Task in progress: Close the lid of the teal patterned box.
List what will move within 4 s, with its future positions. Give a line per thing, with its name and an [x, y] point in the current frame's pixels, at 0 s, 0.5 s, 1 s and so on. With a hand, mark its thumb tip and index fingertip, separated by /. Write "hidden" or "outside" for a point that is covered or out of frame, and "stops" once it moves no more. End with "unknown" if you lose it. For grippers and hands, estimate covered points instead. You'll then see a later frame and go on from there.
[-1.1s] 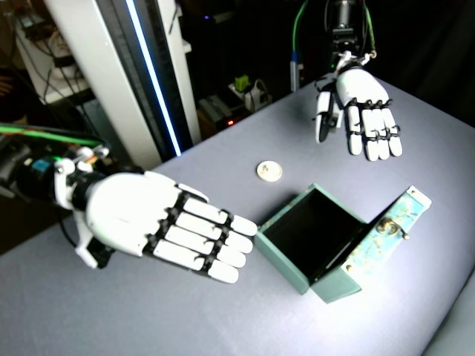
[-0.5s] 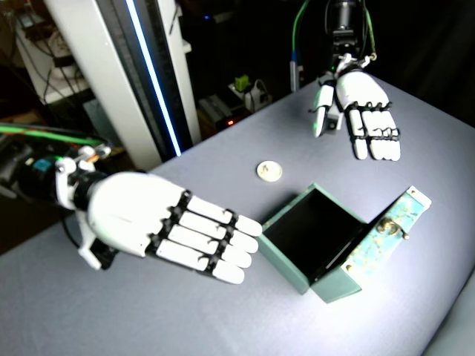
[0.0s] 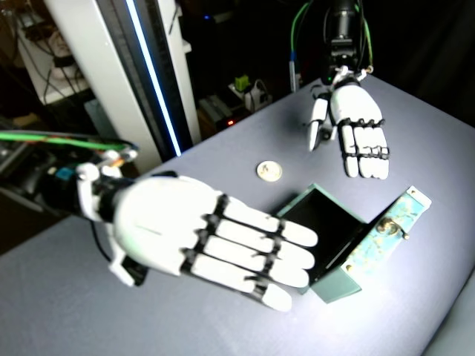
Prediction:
teal patterned box: [341, 242] [341, 242] [340, 241] [335, 237] [331, 235] [323, 234] [322, 235] stops
left robot hand: [243, 214]/[316, 240] [292, 214]/[401, 263] [327, 221]/[428, 263] [325, 219]/[391, 256] [313, 201]/[389, 233] [293, 193]/[353, 226] [271, 188]/[332, 219] [236, 179]/[301, 201] [200, 163]/[271, 157]
right robot hand: [311, 150]/[353, 176] [307, 165]/[347, 196] [302, 169]/[340, 203] [304, 170]/[340, 205] [304, 169]/[342, 203] [304, 166]/[341, 199] [300, 158]/[331, 189] [304, 139]/[327, 162] [310, 116]/[353, 117]

